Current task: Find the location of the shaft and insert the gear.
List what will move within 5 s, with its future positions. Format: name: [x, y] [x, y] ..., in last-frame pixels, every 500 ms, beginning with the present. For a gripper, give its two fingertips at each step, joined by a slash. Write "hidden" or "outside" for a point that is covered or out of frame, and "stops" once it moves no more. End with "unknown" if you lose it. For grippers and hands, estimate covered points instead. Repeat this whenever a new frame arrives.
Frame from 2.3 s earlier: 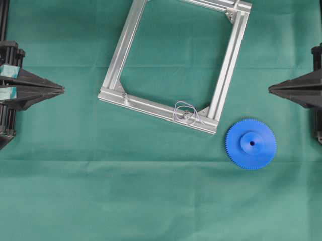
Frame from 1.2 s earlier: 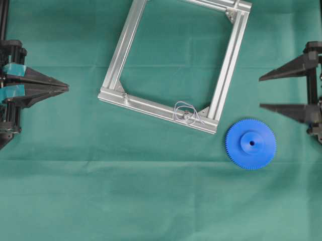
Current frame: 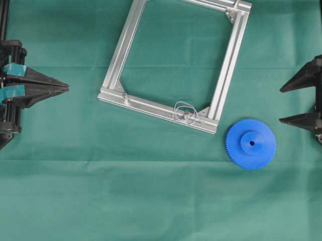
blue plastic gear: [251, 144] [251, 144] [251, 144] [251, 144] [251, 144] [251, 144] [251, 144] [251, 144] [251, 144] [260, 140] [251, 137]
robot's right gripper: [272, 122]/[278, 88] [263, 149]/[268, 115] [250, 151]/[257, 118] [245, 157]/[252, 126] [242, 158]/[248, 127] [242, 158]/[249, 128] [243, 157]/[250, 128] [245, 154]/[250, 131] [245, 153]/[251, 131] [250, 149]/[257, 125] [249, 144]/[256, 118]

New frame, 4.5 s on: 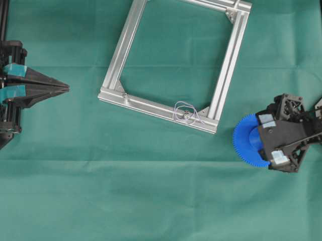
blue plastic gear: [260, 140] [251, 137] [234, 130] [207, 116] [193, 104] [188, 105] [184, 110] [193, 120] [200, 118] [193, 111] [185, 105]
robot's right gripper: [250, 149]/[257, 125] [249, 144]/[256, 118] [222, 144]/[229, 117] [191, 122]/[202, 96] [178, 107]/[190, 84] [173, 107]/[185, 84] [173, 120]/[184, 96] [179, 131]/[190, 107] [189, 126]/[201, 103] [179, 119]/[191, 95] [171, 110]/[184, 87]

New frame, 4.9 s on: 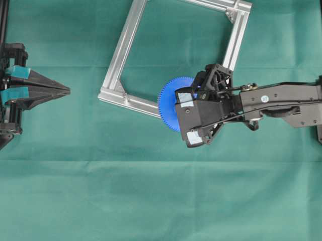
blue plastic gear: [185, 104] [183, 108] [181, 112] [181, 118] [189, 113] [188, 114] stops
robot's right gripper: [172, 111]/[185, 88] [169, 112]/[181, 89] [170, 128]/[181, 104] [173, 124]/[184, 100] [183, 118]/[194, 95] [179, 119]/[191, 96] [178, 120]/[189, 97] [177, 121]/[188, 98] [177, 121]/[188, 99] [178, 121]/[189, 97] [179, 119]/[191, 94]

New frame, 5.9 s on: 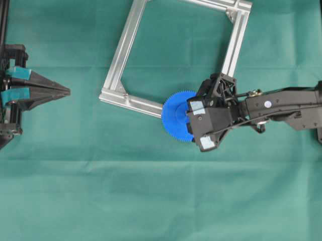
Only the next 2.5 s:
robot's right gripper: [180, 121]/[193, 94] [179, 119]/[192, 92] [179, 113]/[192, 83] [193, 111]/[206, 81] [210, 114]/[220, 84] [218, 116]/[228, 86]

